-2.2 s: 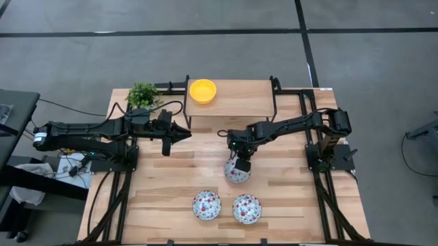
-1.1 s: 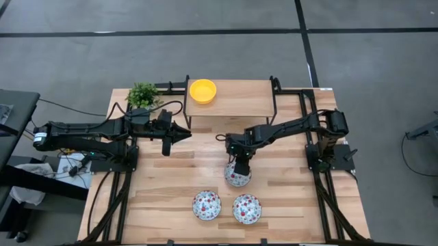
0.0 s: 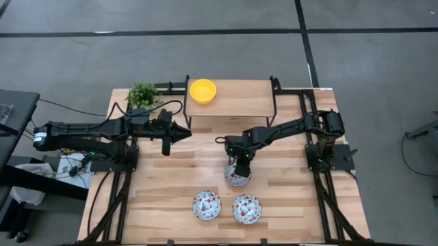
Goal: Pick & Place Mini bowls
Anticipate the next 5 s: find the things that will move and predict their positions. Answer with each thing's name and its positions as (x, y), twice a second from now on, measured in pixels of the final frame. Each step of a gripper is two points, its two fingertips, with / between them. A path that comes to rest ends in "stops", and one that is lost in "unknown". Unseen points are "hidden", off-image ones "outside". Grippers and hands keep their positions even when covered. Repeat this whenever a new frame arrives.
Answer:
floral patterned mini bowl: (237, 174) (237, 174) (238, 174) (239, 165) (242, 137) (247, 96) (248, 95) stops
robot's right gripper: (240, 166)/(241, 163) (240, 165)/(240, 163) (239, 164)/(239, 164) (240, 156)/(240, 156) (241, 125)/(241, 125) (251, 87)/(251, 87) (254, 83)/(254, 83) (255, 88)/(255, 88) (254, 88)/(256, 87) stops

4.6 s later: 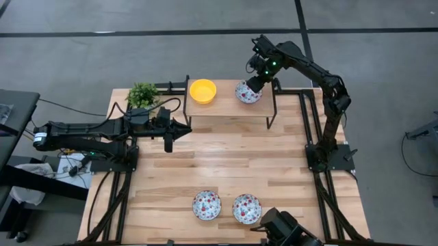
robot's left gripper: (192, 129)/(192, 130) (192, 129)/(192, 130) (192, 129)/(192, 130) (192, 129)/(192, 130) (191, 128)/(191, 130) (185, 134)/(185, 136) (191, 158)/(190, 160) (197, 172)/(196, 174) stops
robot's right gripper: (253, 88)/(256, 85) (253, 88)/(258, 84) (254, 86)/(260, 80) (257, 80)/(262, 72) (249, 100)/(252, 91) (242, 146)/(245, 138) (256, 180)/(258, 173) (252, 195)/(255, 189) (250, 196)/(255, 189) (244, 192)/(249, 184) (249, 198)/(252, 190)

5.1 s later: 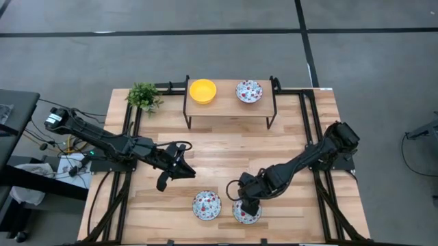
floral patterned mini bowl: (247, 209) (247, 209) (247, 209) (247, 209) (247, 209) (247, 209) (247, 209) (248, 210) (249, 210) (249, 206) (248, 199)
robot's right gripper: (249, 199)/(253, 191) (251, 203)/(254, 196) (252, 201)/(255, 196) (252, 202)/(255, 197) (253, 203)/(255, 198) (255, 204)/(257, 199) (252, 201)/(254, 195) (253, 198)/(254, 197) (256, 199)/(256, 199) (255, 191)/(255, 191) (255, 187)/(255, 187)

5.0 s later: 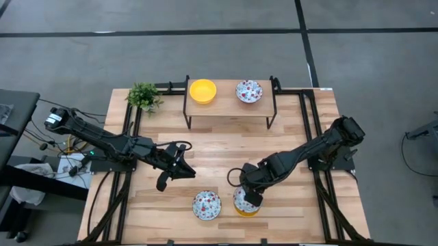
floral patterned mini bowl: (248, 199) (247, 197) (242, 185) (238, 161) (242, 137) (245, 112) (248, 92) stops
robot's left gripper: (196, 175)/(195, 177) (196, 175)/(195, 177) (196, 175)/(195, 178) (192, 165)/(191, 167) (186, 147)/(185, 149) stops
robot's right gripper: (255, 187)/(255, 187) (254, 184)/(254, 184) (249, 172)/(249, 172) (246, 148)/(246, 148) (249, 115)/(249, 115) (256, 94)/(256, 94) (258, 80)/(258, 80) (253, 83)/(253, 83) (256, 81)/(256, 81) stops

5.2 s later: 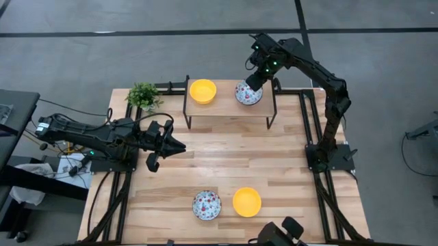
robot's left gripper: (187, 148)/(186, 150) (187, 148)/(186, 150) (187, 147)/(187, 150) (188, 152)/(188, 154) (191, 160)/(191, 163) (197, 175)/(197, 177) (198, 188)/(198, 190) (197, 189)/(197, 194) (199, 192)/(200, 198) stops
robot's right gripper: (256, 81)/(257, 81) (256, 82)/(259, 79) (254, 80)/(256, 77) (253, 93)/(255, 90) (251, 140)/(252, 135) (255, 162)/(257, 158) (250, 175)/(253, 170) (245, 178)/(248, 174) stops

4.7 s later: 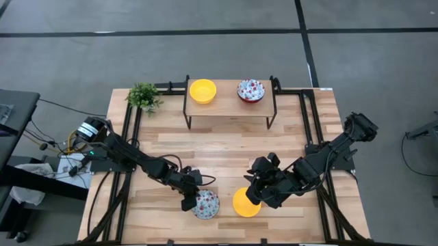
floral patterned mini bowl: (205, 204) (201, 208) (203, 204) (206, 198) (206, 199) (206, 197) (206, 197) (205, 197) (205, 197) (206, 194) (215, 190)
robot's left gripper: (199, 192)/(200, 196) (200, 194)/(200, 195) (202, 189)/(202, 190) (203, 185)/(203, 185) stops
robot's right gripper: (245, 176)/(247, 172) (245, 176)/(247, 172) (244, 177)/(246, 173) (238, 186)/(239, 181) (235, 199)/(233, 193) (226, 201)/(223, 196) (223, 201)/(220, 197) (222, 202)/(219, 198) (220, 201)/(218, 198) (218, 200)/(218, 200) (226, 199)/(226, 199)

